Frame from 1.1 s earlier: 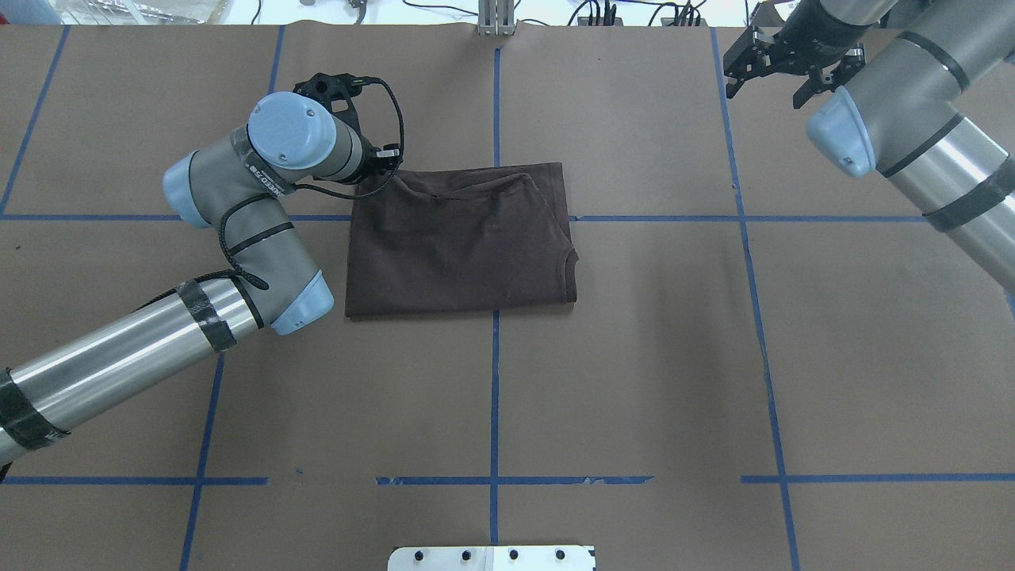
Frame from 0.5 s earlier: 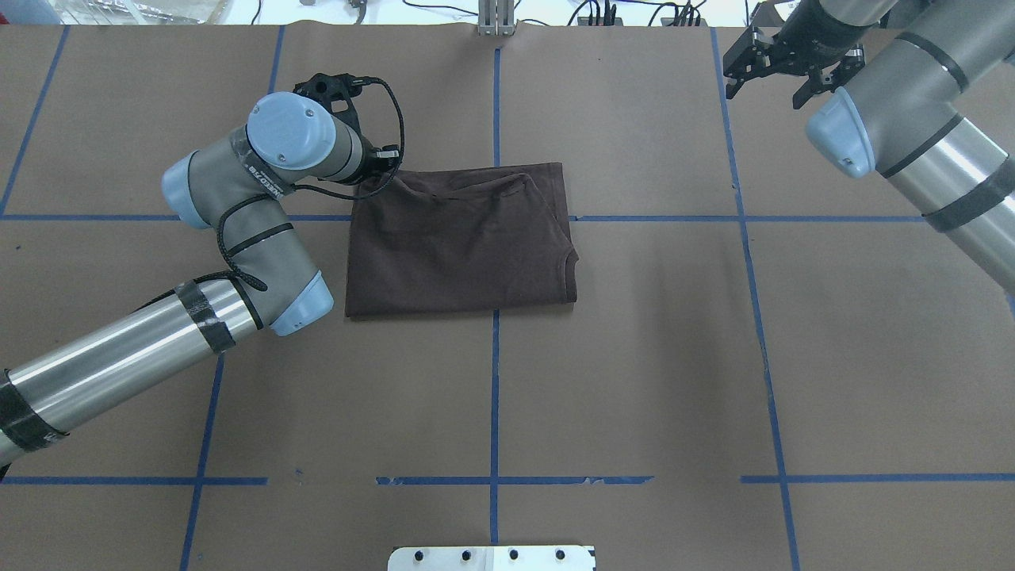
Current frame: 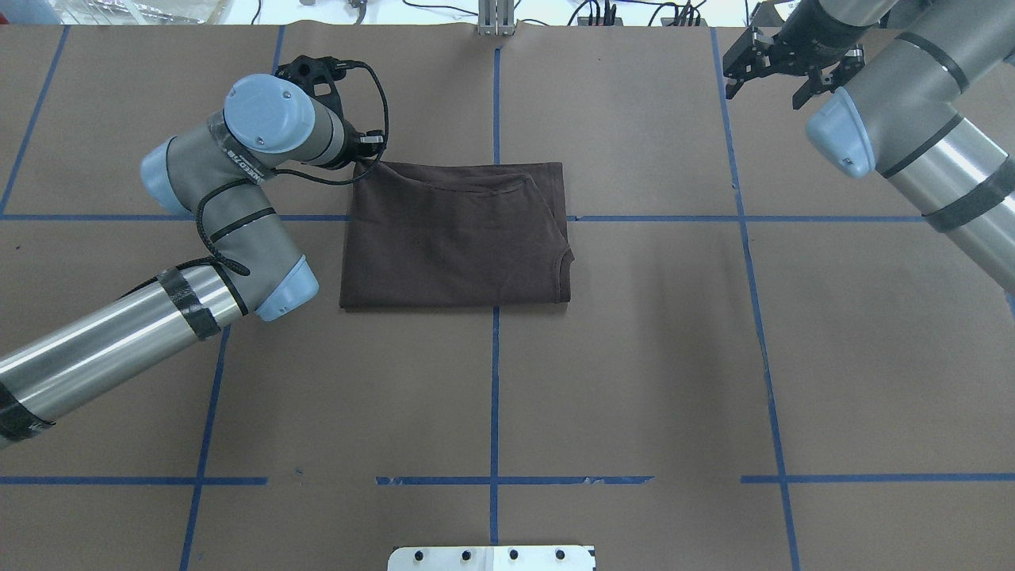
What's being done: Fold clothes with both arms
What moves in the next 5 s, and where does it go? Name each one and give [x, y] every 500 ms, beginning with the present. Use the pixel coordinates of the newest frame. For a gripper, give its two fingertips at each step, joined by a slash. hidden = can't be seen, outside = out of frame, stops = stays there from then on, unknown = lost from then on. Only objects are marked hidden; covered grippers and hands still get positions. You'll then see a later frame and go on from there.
robot's left gripper: [361, 157]/[363, 156] [353, 152]/[363, 150] [277, 116]/[325, 117] [65, 42]/[125, 69] outside outside outside outside outside stops
robot's right gripper: [729, 96]/[791, 105] [735, 102]/[796, 111] [783, 116]/[845, 122] [929, 125]/[990, 125] outside outside outside outside outside outside outside

